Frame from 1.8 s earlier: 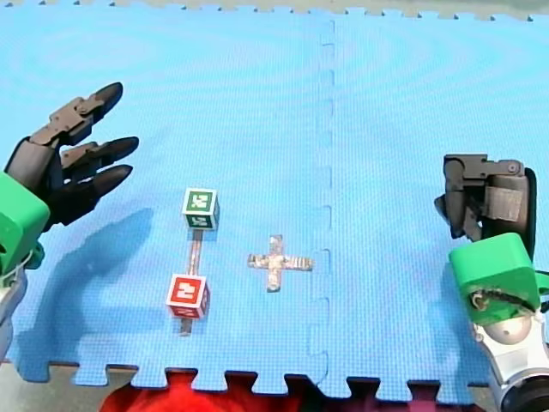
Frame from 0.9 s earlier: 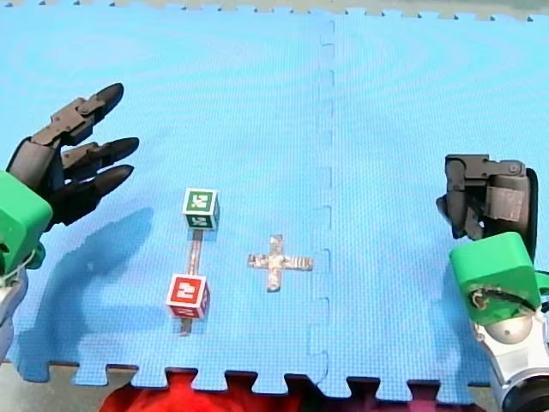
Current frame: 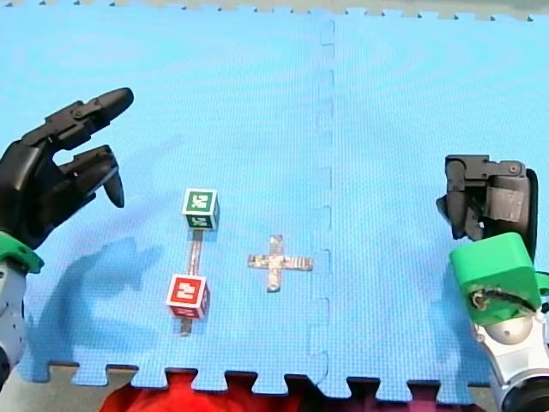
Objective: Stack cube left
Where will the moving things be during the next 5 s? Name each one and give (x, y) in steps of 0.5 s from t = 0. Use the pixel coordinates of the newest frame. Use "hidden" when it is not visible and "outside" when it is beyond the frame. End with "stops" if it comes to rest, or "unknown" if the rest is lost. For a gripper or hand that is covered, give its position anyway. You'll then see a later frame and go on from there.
robot's left hand: (115, 186) (110, 187) (100, 207) (101, 216) (105, 270) (130, 287) (148, 287) (140, 304) (138, 308) (150, 310) (160, 309)
robot's right hand: (430, 188) (429, 189) (427, 189) (426, 188) (426, 187) (427, 185) (426, 181) (425, 179) stops

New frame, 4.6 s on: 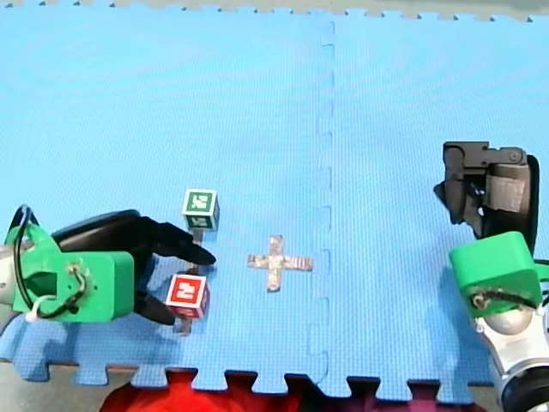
red cube with white markers: (188, 296) (188, 297) (188, 297) (188, 296) (189, 295) (197, 285) (217, 264) (236, 243) (250, 244) (261, 232) (272, 224)
robot's left hand: (153, 308) (160, 308) (148, 309) (151, 304) (149, 305) (160, 281) (170, 251) (198, 243) (216, 243) (224, 237) (235, 228)
robot's right hand: (427, 175) (424, 177) (428, 173) (429, 173) (430, 170) (423, 170) (421, 174) (413, 175) stops

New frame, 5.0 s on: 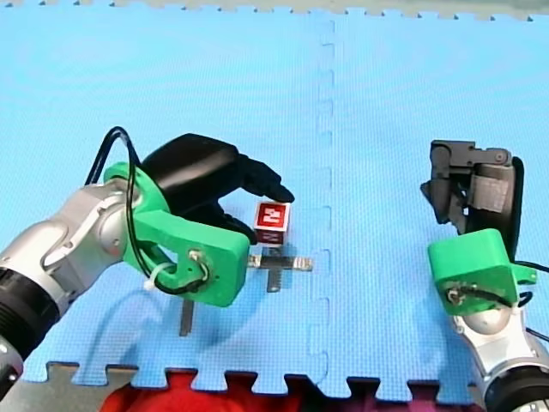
red cube with white markers: (272, 223) (276, 229) (279, 235) (272, 247) (267, 250) (266, 247) (265, 245) (260, 250) stops
robot's left hand: (235, 228) (245, 233) (243, 240) (234, 250) (231, 255) (231, 252) (231, 252) (245, 250) (243, 249) (244, 256) (198, 241)
robot's right hand: (413, 173) (411, 168) (414, 165) (416, 166) (417, 168) (411, 168) (408, 167) (408, 163) (405, 162) (403, 161) (402, 164)

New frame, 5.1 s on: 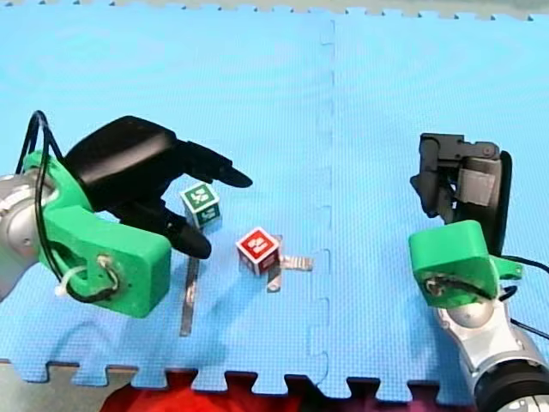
robot's left hand: (185, 231) (159, 213) (138, 206) (146, 214) (139, 216) (153, 203) (169, 203) (205, 220) (194, 233) (173, 226) (159, 225)
robot's right hand: (403, 165) (408, 171) (405, 172) (405, 172) (414, 170) (416, 172) (416, 176) stops

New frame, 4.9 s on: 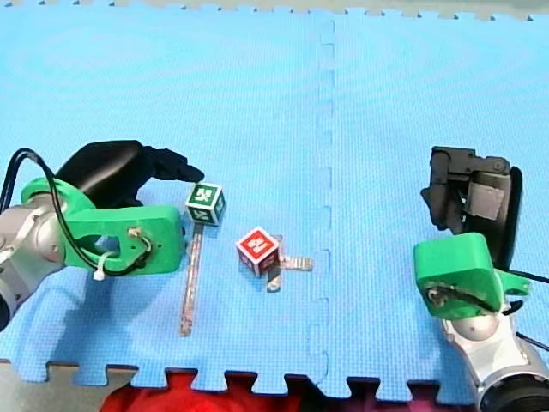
green cube with white markers: (206, 204) (212, 219) (212, 219) (212, 219) (212, 219) (212, 219) (211, 221) (211, 219) (208, 208) (213, 183) (223, 181)
robot's left hand: (159, 226) (164, 219) (165, 227) (164, 246) (173, 248) (187, 248) (190, 237) (190, 235) (185, 223) (183, 196) (190, 191)

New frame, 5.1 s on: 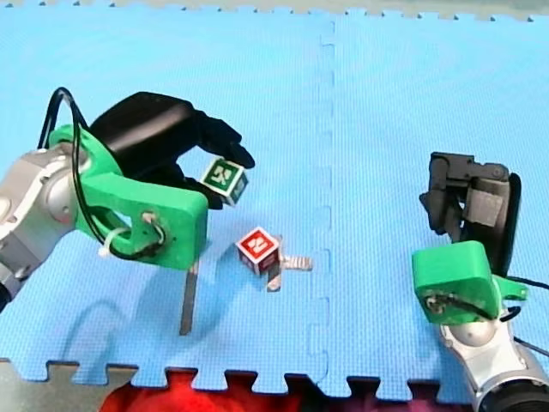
green cube with white markers: (225, 181) (234, 193) (241, 203) (247, 218) (252, 222) (258, 223) (256, 233) stops
robot's left hand: (194, 195) (203, 206) (208, 217) (215, 229) (219, 232) (223, 232) (223, 241) (222, 244) (223, 243) (237, 244) (260, 236)

